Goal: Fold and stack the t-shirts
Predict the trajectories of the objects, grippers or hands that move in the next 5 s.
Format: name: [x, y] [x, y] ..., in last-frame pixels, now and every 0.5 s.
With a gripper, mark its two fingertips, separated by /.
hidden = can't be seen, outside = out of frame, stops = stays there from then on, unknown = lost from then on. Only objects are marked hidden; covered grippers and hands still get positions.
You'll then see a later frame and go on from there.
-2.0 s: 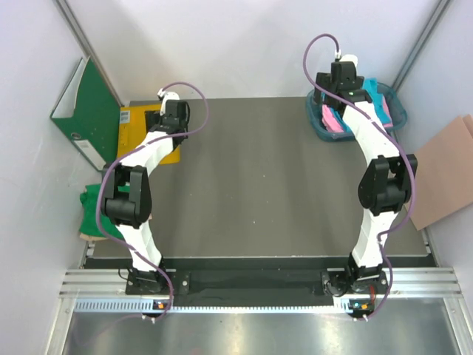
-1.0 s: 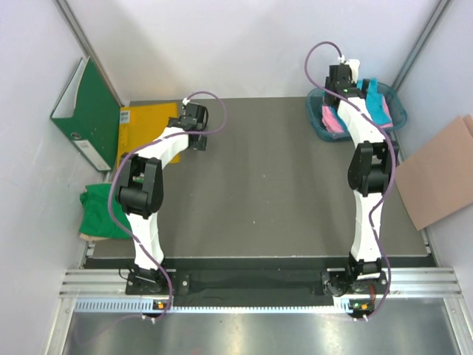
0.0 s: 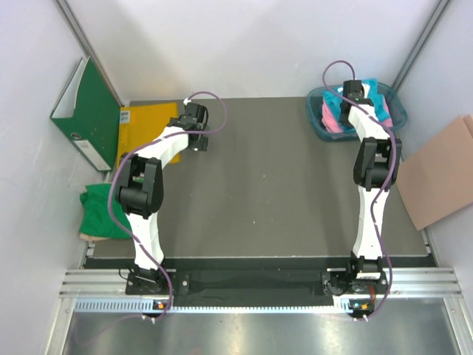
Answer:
teal t-shirt: [358, 106] [358, 98] [317, 105] [253, 156] [273, 192] [273, 192] [273, 194] [275, 186] [261, 190] [253, 190] [253, 190]
robot's left gripper: [174, 145]/[197, 148] [175, 145]/[198, 148] [171, 137]/[194, 137] [166, 138]/[189, 135] [197, 150]/[221, 151] [222, 190]/[244, 187] [243, 198]/[243, 198] [240, 193]/[240, 193] [198, 192]/[198, 192] [179, 191]/[201, 186] [185, 202]/[204, 197]
robot's right gripper: [349, 127]/[350, 127] [359, 108]/[359, 108] [326, 79]/[326, 79] [259, 133]/[259, 133] [303, 186]/[328, 184] [267, 196]/[288, 187] [269, 193]/[270, 192] [321, 151]/[321, 151] [337, 177]/[360, 177] [326, 179]/[352, 180] [324, 179]/[350, 180]

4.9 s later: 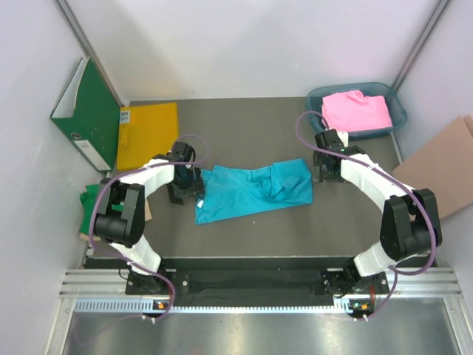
teal t-shirt: [253, 190] [263, 182] [288, 164] [290, 160] [222, 146] [261, 141] [290, 165] [271, 200] stops
robot's left gripper: [184, 203]/[203, 198] [212, 187]/[212, 187] [310, 128]/[310, 128] [233, 109]/[233, 109] [216, 60]/[216, 60] [321, 89]/[321, 89] [221, 115]/[221, 115] [183, 195]/[185, 194] [188, 163]/[209, 153] [233, 157]/[255, 154] [244, 160]/[244, 160]
robot's right gripper: [324, 179]/[350, 180] [321, 180]/[347, 181] [344, 174]/[371, 180] [374, 171]/[401, 182] [370, 171]/[396, 183] [367, 179]/[393, 191] [363, 182]/[389, 194] [356, 178]/[382, 189] [346, 180]/[371, 188] [342, 177]/[367, 185] [335, 176]/[360, 183]

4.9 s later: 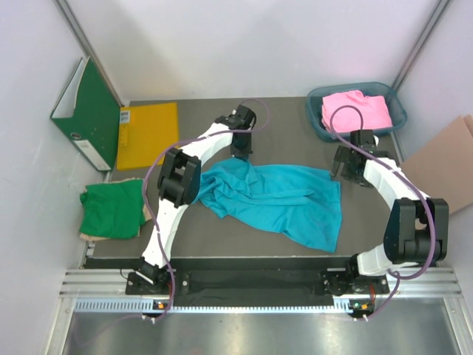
teal t-shirt: [271, 200] [271, 200] [271, 200] [271, 200] [271, 200] [271, 200] [257, 182] [257, 167] [253, 141] [255, 166] [251, 202]
robot's left gripper: [245, 160]/[245, 160] [226, 151]/[226, 151] [208, 143]/[208, 143] [207, 152]/[222, 150] [219, 161]/[240, 159] [238, 158]/[238, 158] [190, 117]/[190, 117] [176, 98]/[176, 98] [126, 90]/[126, 90] [117, 85]/[117, 85] [191, 124]/[191, 124]
robot's right gripper: [336, 176]/[361, 184] [328, 175]/[353, 183] [319, 180]/[334, 185] [316, 186]/[327, 189] [320, 189]/[320, 189] [320, 189]/[320, 189] [327, 154]/[327, 154] [340, 136]/[340, 136] [384, 109]/[384, 109] [394, 124]/[394, 124] [329, 144]/[329, 144]

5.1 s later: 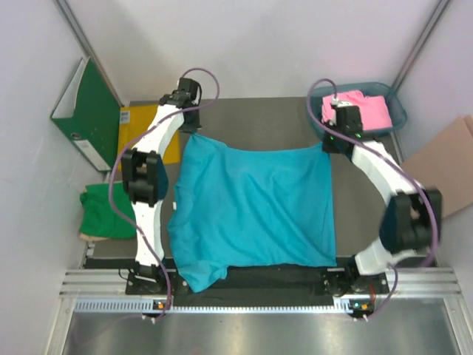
teal t-shirt: [250, 207] [250, 187] [250, 198] [252, 206] [252, 209] [252, 209] [253, 209] [253, 209] [253, 209] [253, 209] [253, 201]
robot's left gripper: [192, 131]/[192, 131] [186, 116]/[186, 116] [178, 146]/[178, 146] [178, 190]/[178, 190] [169, 214]/[195, 212] [189, 198]/[209, 197] [196, 197]/[216, 197] [185, 182]/[209, 183] [202, 191]/[202, 191] [190, 189]/[190, 189] [188, 182]/[188, 182]
robot's right gripper: [324, 146]/[324, 146] [313, 125]/[313, 125] [319, 149]/[319, 149] [318, 169]/[318, 169] [307, 173]/[331, 175] [310, 166]/[335, 169] [310, 165]/[335, 169] [309, 166]/[334, 169] [307, 163]/[330, 166] [310, 165]/[310, 165] [313, 171]/[313, 171]

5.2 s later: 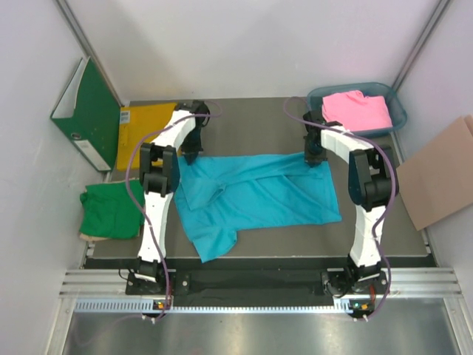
teal t-shirt: [253, 197] [251, 190] [251, 190] [251, 190] [251, 190] [251, 187] [252, 179] [253, 173] stops
robot's left gripper: [189, 164]/[189, 164] [184, 160]/[203, 156] [194, 190]/[218, 191] [210, 224]/[232, 229] [208, 241]/[222, 245] [204, 229]/[204, 229] [197, 196]/[197, 196] [196, 167]/[196, 167] [199, 154]/[199, 154] [187, 148]/[208, 152] [178, 151]/[201, 155]
robot's right gripper: [313, 166]/[313, 166] [309, 160]/[335, 162] [327, 200]/[349, 211] [326, 208]/[339, 218] [322, 218]/[323, 219] [323, 214]/[323, 214] [323, 196]/[323, 196] [320, 185]/[320, 185] [311, 166]/[326, 180] [314, 163]/[333, 176] [308, 165]/[325, 174]

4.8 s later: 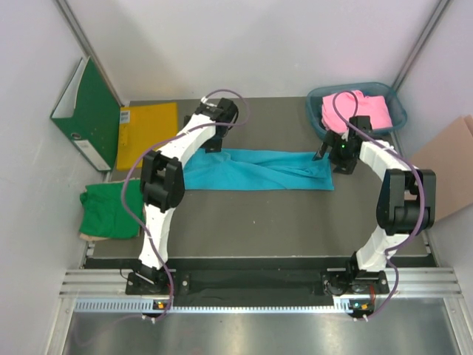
teal t-shirt: [253, 169] [253, 170] [252, 173] [251, 175] [251, 176] [251, 176] [251, 176] [251, 176] [254, 178] [260, 177] [262, 177]
robot's left gripper: [182, 148]/[204, 151] [176, 168]/[198, 173] [172, 190]/[195, 193] [170, 194]/[193, 197] [168, 193]/[191, 196] [186, 193]/[210, 187] [203, 209]/[218, 197] [211, 209]/[211, 209] [207, 191]/[207, 191] [224, 149]/[224, 149] [215, 178]/[230, 168]
robot's right gripper: [314, 160]/[333, 171] [310, 169]/[313, 170] [313, 160]/[313, 160] [325, 162]/[327, 163] [312, 159]/[337, 166] [288, 149]/[312, 146] [277, 148]/[298, 142] [288, 155]/[288, 155] [294, 171]/[294, 171] [287, 202]/[287, 202] [288, 192]/[293, 191]

